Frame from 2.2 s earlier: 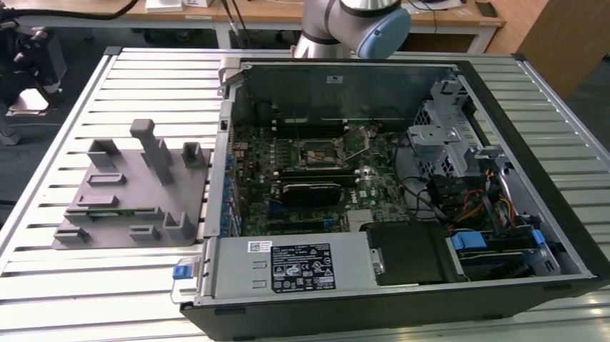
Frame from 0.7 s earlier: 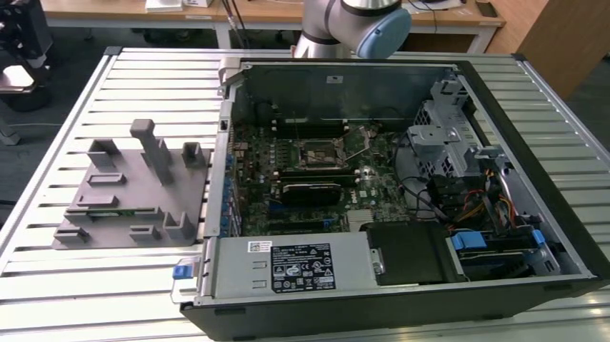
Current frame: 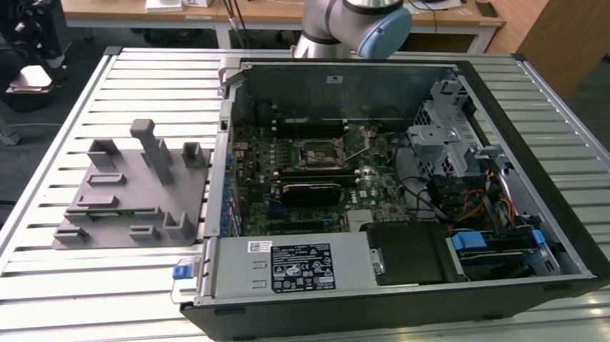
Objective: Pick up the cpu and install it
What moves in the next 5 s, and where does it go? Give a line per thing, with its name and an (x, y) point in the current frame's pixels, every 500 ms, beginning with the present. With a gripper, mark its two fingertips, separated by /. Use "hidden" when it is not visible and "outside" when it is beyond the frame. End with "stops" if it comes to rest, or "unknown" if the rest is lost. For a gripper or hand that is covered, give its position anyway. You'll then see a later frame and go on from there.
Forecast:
silver square CPU: (31, 79) (45, 79) (55, 79) (60, 79) (64, 79) (69, 79) (73, 79) (77, 79) (81, 79) (85, 79) (89, 79)
gripper: (66, 85)/(27, 85) (78, 85)/(40, 85) (87, 85)/(49, 85) (91, 85)/(53, 85) (96, 86)/(58, 85) (100, 86)/(62, 85) (103, 86)/(66, 85) (107, 86)/(69, 84) (111, 86)/(73, 85) (114, 86)/(76, 85) (116, 86)/(79, 85)

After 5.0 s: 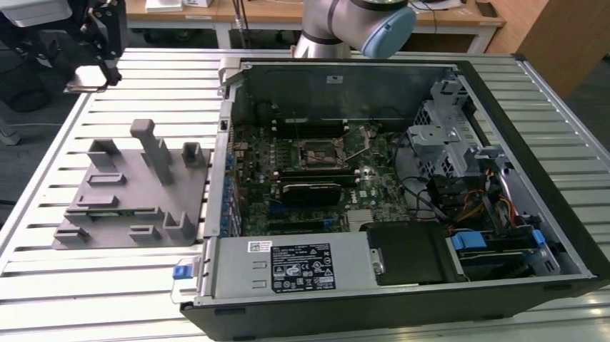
silver square CPU: (89, 79) (91, 79) (94, 79) (97, 79) (100, 79) (104, 79) (109, 79) (113, 79) (118, 79) (124, 79) (127, 79)
gripper: (116, 86)/(79, 85) (118, 86)/(81, 84) (120, 86)/(83, 85) (123, 86)/(86, 85) (127, 86)/(89, 85) (130, 86)/(93, 85) (135, 86)/(97, 84) (140, 86)/(103, 84) (145, 86)/(108, 84) (150, 86)/(113, 84) (153, 86)/(116, 84)

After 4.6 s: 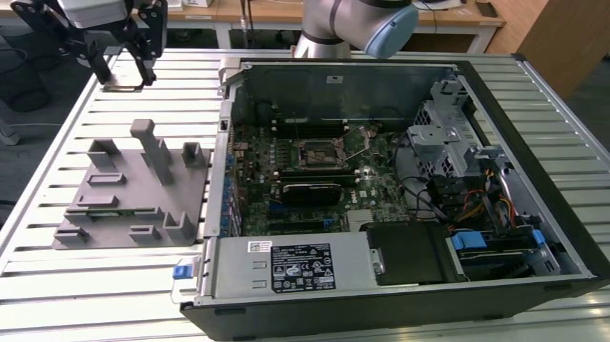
silver square CPU: (125, 79) (128, 79) (131, 79) (135, 79) (138, 79) (141, 79) (145, 79) (149, 79) (153, 79) (157, 79) (161, 79)
gripper: (151, 86)/(114, 84) (154, 86)/(117, 84) (157, 86)/(120, 84) (160, 86)/(124, 84) (164, 86)/(127, 84) (167, 86)/(130, 84) (170, 86)/(134, 84) (174, 86)/(138, 84) (178, 86)/(142, 84) (183, 86)/(146, 84) (187, 86)/(150, 84)

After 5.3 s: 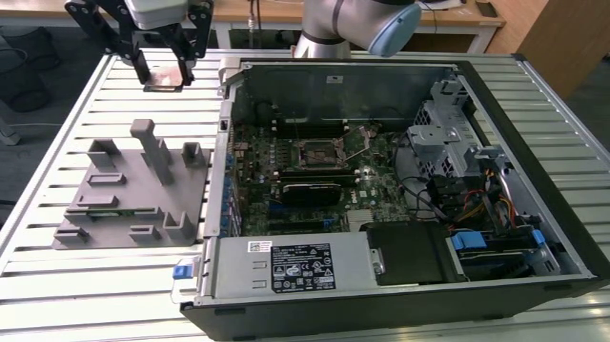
silver square CPU: (164, 79) (168, 79) (172, 79) (176, 79) (180, 79) (183, 79) (187, 79) (190, 79) (193, 79) (197, 79) (201, 79)
gripper: (189, 86)/(153, 84) (193, 86)/(157, 84) (197, 86)/(161, 84) (200, 86)/(164, 84) (204, 86)/(168, 84) (207, 86)/(171, 84) (210, 86)/(174, 84) (213, 86)/(177, 84) (216, 86)/(180, 84) (220, 86)/(184, 84) (224, 86)/(188, 84)

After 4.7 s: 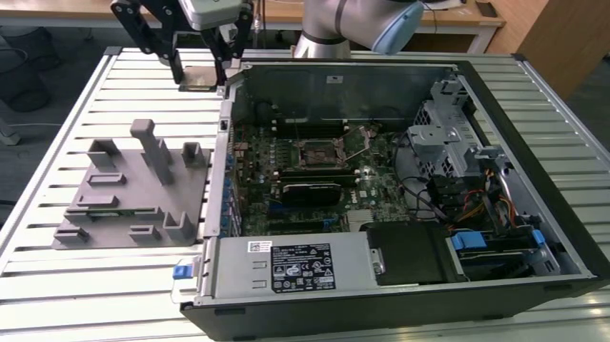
silver square CPU: (198, 79) (202, 79) (206, 79) (210, 79) (214, 79) (217, 79) (228, 78) (241, 78) (254, 77) (267, 76) (279, 74)
gripper: (222, 86)/(186, 84) (225, 86)/(190, 84) (229, 86)/(193, 84) (232, 86)/(197, 84) (236, 86)/(200, 84) (240, 86)/(204, 84) (247, 86)/(212, 84) (260, 86)/(225, 84) (274, 86)/(240, 84) (287, 85)/(253, 83) (298, 82)/(265, 80)

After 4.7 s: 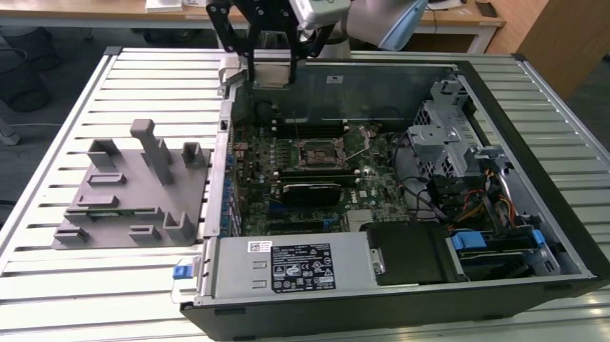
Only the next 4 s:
silver square CPU: (272, 76) (284, 73) (296, 70) (307, 67) (316, 64) (322, 64) (327, 64) stops
gripper: (291, 84)/(258, 82) (304, 81)/(271, 79) (314, 78)/(282, 76) (324, 74)/(293, 72) (332, 71)/(302, 69) (337, 71)/(307, 69) (343, 71)/(313, 69) stops

